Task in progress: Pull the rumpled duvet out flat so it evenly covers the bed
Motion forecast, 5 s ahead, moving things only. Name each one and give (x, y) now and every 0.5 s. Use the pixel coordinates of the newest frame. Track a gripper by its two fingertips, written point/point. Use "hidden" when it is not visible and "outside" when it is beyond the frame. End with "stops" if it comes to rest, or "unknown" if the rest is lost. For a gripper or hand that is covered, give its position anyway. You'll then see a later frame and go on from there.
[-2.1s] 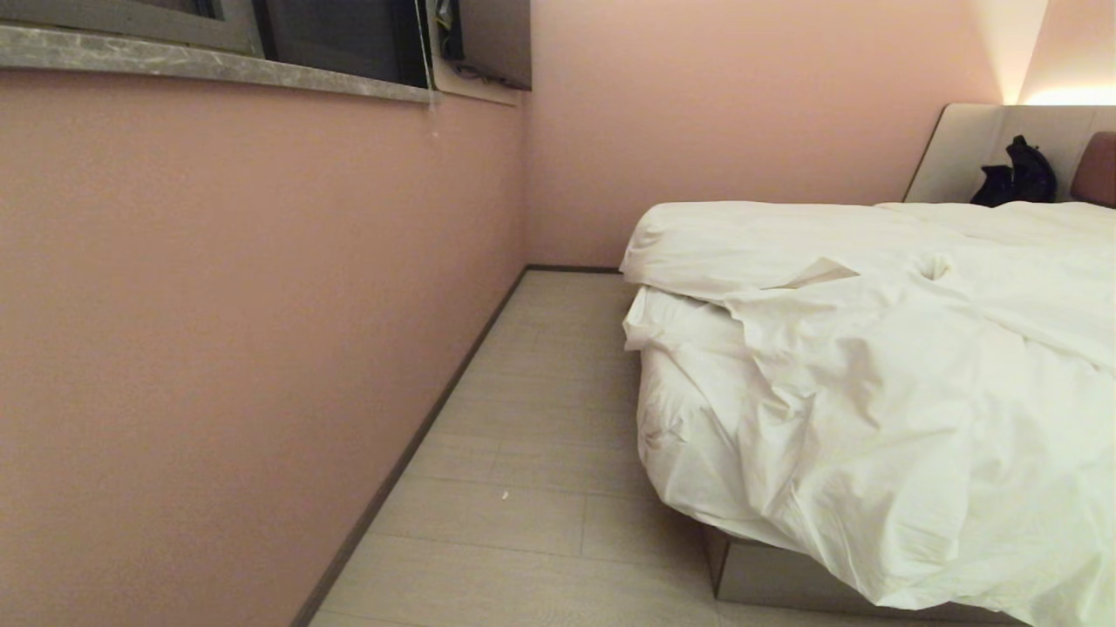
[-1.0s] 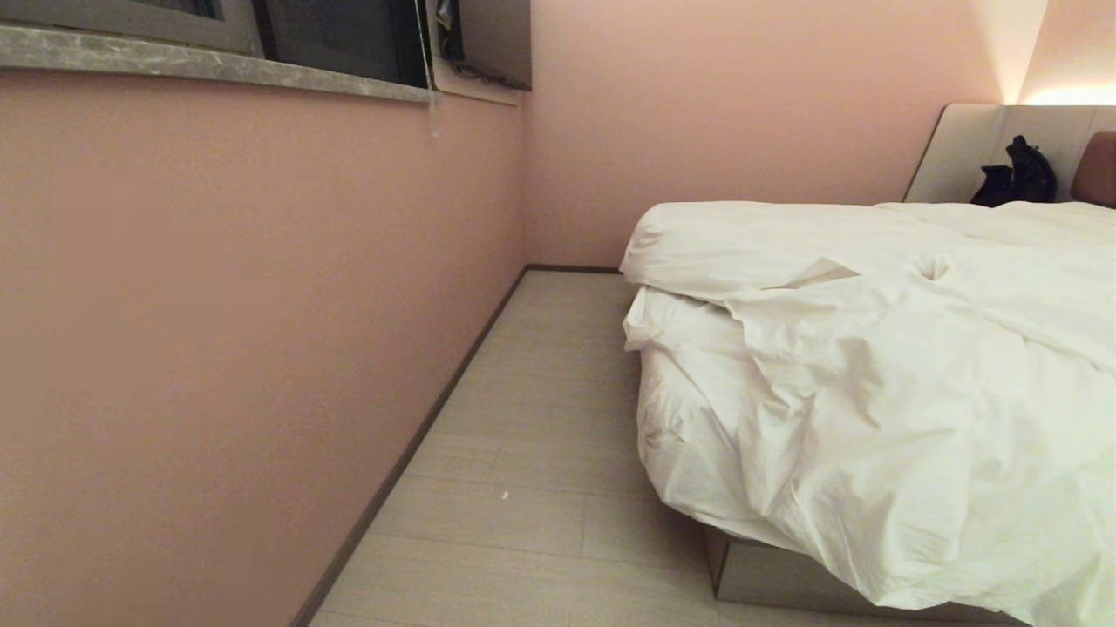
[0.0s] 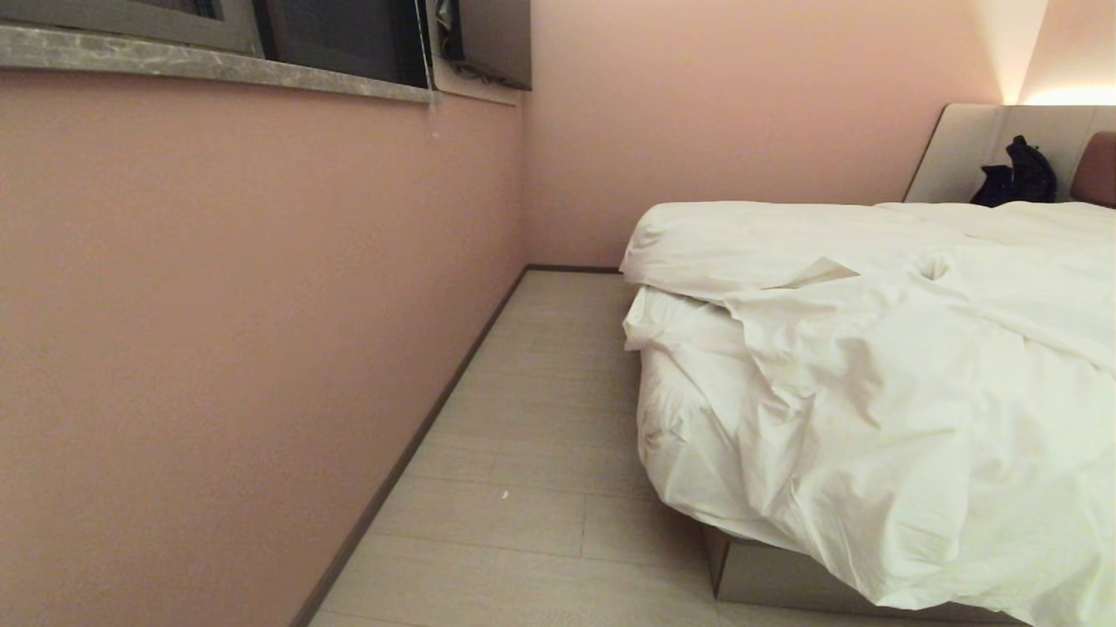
white duvet: (889, 387) (892, 397) (894, 408) (891, 413) (874, 415) (864, 416) (865, 416) (857, 417) (835, 421) (812, 425) (792, 428)

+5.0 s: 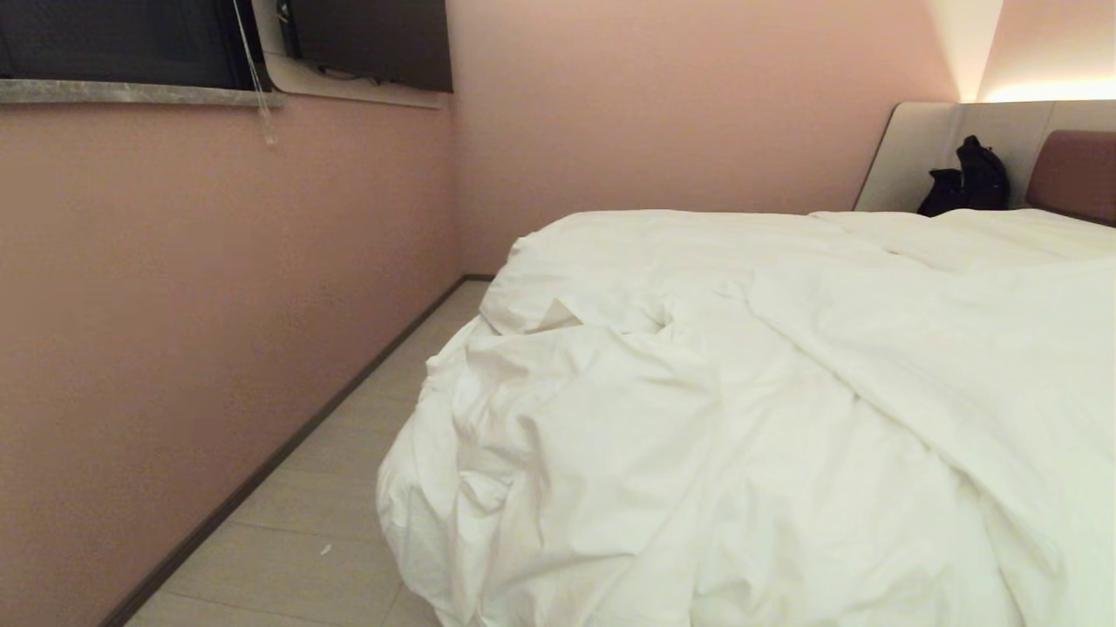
robot's left gripper: outside outside outside outside (348, 389)/(350, 389) (479, 404)/(481, 404) (498, 432)/(504, 435) (483, 428)/(516, 451) (494, 392)/(535, 434) (521, 403)/(560, 455) (533, 420)/(574, 475)

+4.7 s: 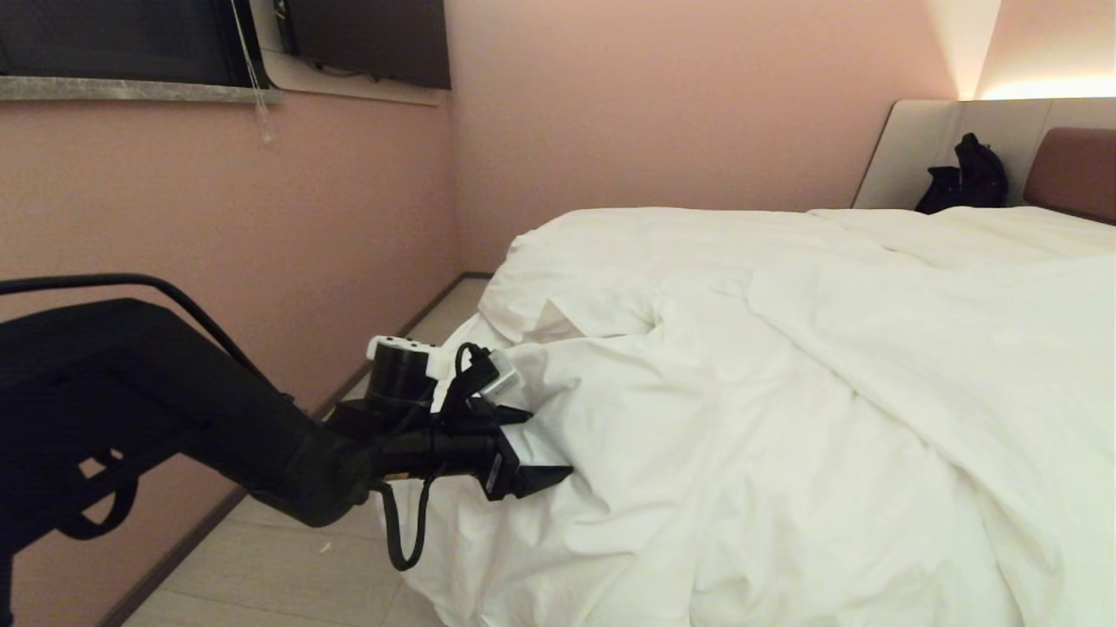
robot's left gripper: (531, 416)/(570, 470) (538, 424)/(578, 480) (538, 423)/(578, 479) (560, 434)/(563, 438) (579, 430)/(580, 432) (646, 448)/(648, 450) (667, 464)/(670, 467) (518, 335)/(520, 335) (376, 342)/(378, 342) (376, 392)/(376, 393) (413, 431)/(414, 433)

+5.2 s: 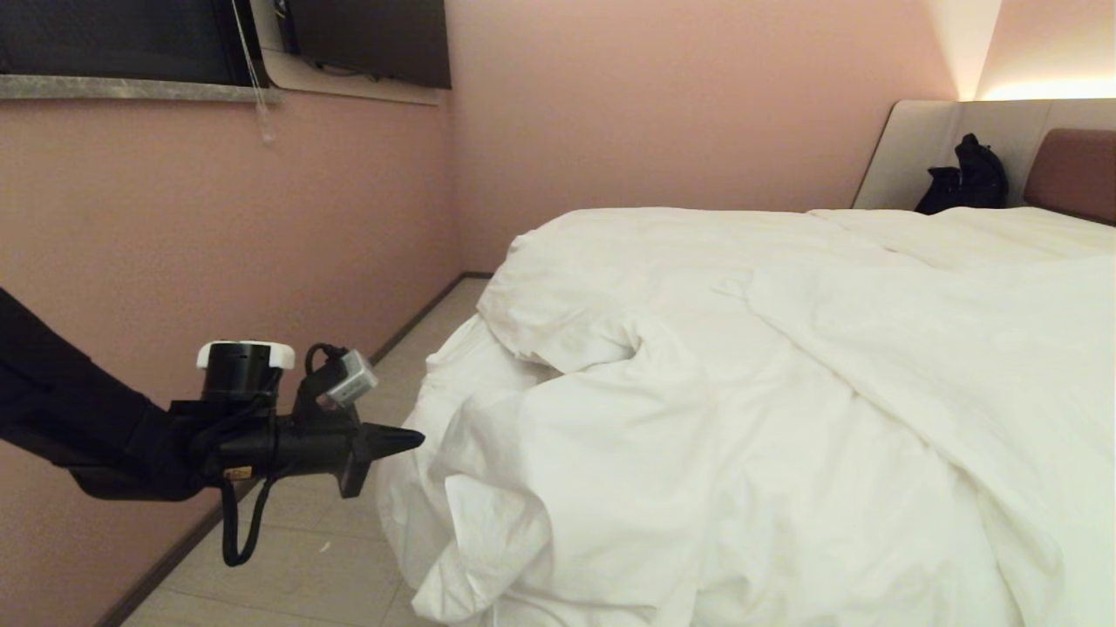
robot's left gripper: (423, 436)/(425, 439) (431, 425)/(447, 458) (444, 420)/(459, 459) (451, 405)/(464, 436) (455, 414)/(468, 441) (464, 430)/(470, 453) (477, 426)/(474, 444) (495, 437)/(493, 457) (522, 450)/(519, 475) (541, 460)/(540, 489) (562, 473)/(563, 497)

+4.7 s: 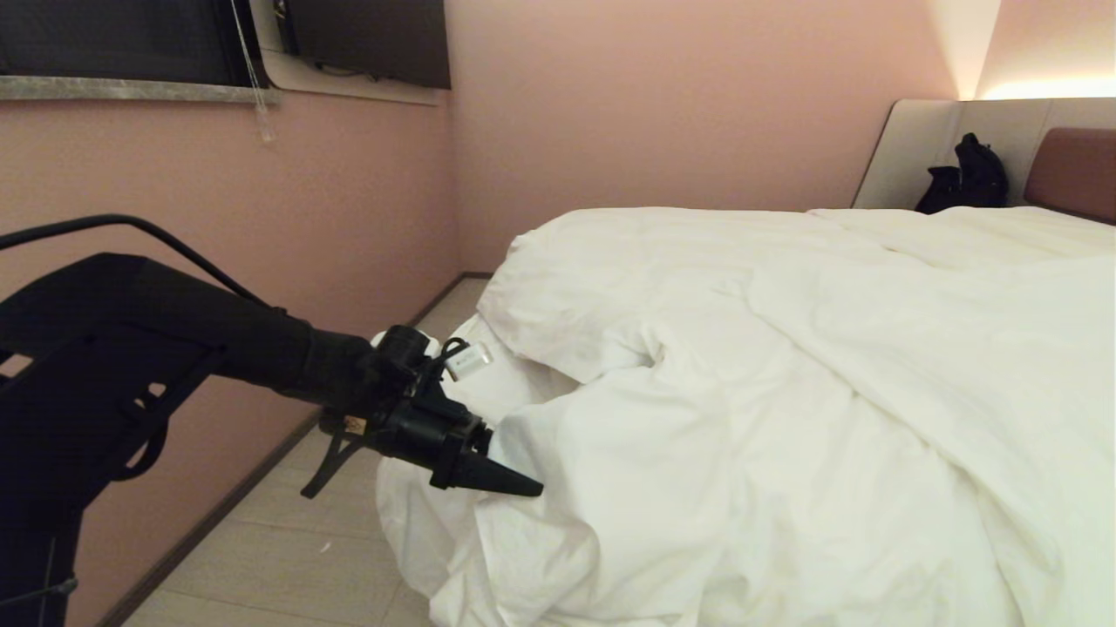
white duvet: (797, 430) (799, 430) (793, 430) (775, 431) (750, 435) (719, 443) (690, 451) stops
robot's left gripper: (542, 462)/(542, 490) (563, 478)/(564, 495) (549, 483)/(549, 484) (459, 452)/(459, 452) (367, 453)/(367, 453) (239, 470)/(239, 469) (136, 538)/(138, 537) (36, 589)/(40, 586) outside outside outside

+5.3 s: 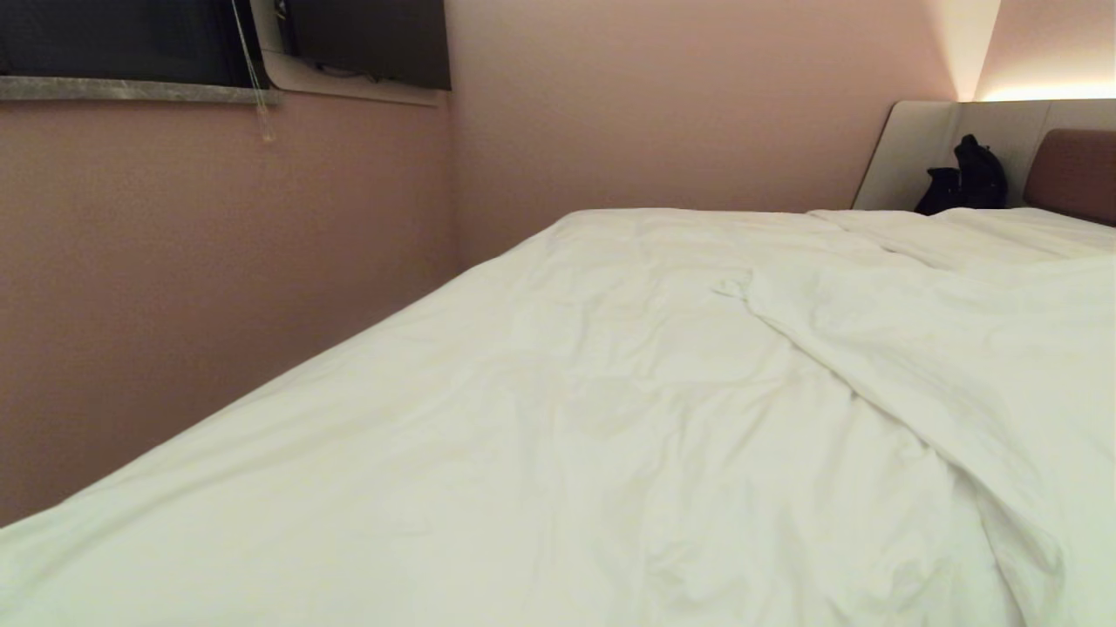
white duvet: (684, 451) (708, 447) (757, 439) stops
robot's left gripper: outside outside outside outside/(21, 613) outside outside outside outside outside outside outside

